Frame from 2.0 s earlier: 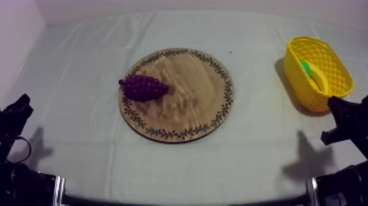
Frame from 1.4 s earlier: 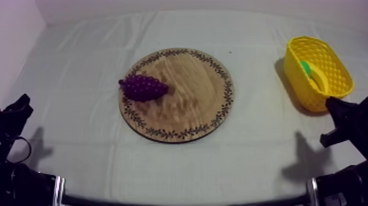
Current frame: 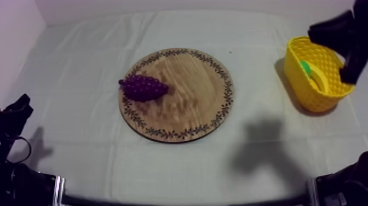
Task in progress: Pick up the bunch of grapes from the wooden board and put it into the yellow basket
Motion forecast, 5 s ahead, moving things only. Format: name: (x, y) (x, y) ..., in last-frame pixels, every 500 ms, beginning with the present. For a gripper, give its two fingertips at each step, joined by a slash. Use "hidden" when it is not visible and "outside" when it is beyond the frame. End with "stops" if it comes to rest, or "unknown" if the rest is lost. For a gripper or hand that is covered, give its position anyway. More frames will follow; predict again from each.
purple bunch of grapes: (144, 88) (144, 88) (144, 88) (144, 88) (144, 88) (144, 88) (144, 88) (144, 88) (144, 88) (142, 84) (138, 66)
robot's right gripper: (317, 37)/(318, 37) (267, 6)/(268, 6) (204, 6)/(204, 6) (156, 30)/(158, 24) (152, 53)/(162, 12) (150, 79)/(159, 40) (143, 97)/(151, 61) (144, 99)/(151, 66) (147, 102)/(153, 71) (147, 95)/(152, 74) (142, 81)/(148, 58)

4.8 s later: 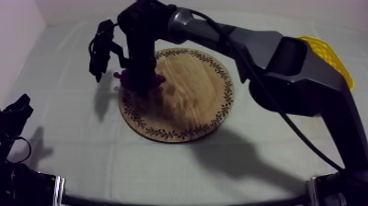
purple bunch of grapes: (140, 80) (136, 45) (175, 26) (215, 7) (270, 5) (313, 21) (322, 47) (321, 71) (318, 82) stops
robot's right gripper: (144, 90)/(150, 68) (140, 57)/(149, 34) (149, 25)/(164, 2) (203, 9)/outside (264, 5)/outside (309, 27)/(325, 19) (320, 52)/(335, 46) (311, 74)/(333, 66) (317, 66)/(338, 57) (328, 64)/(341, 59) (339, 74)/(343, 73)

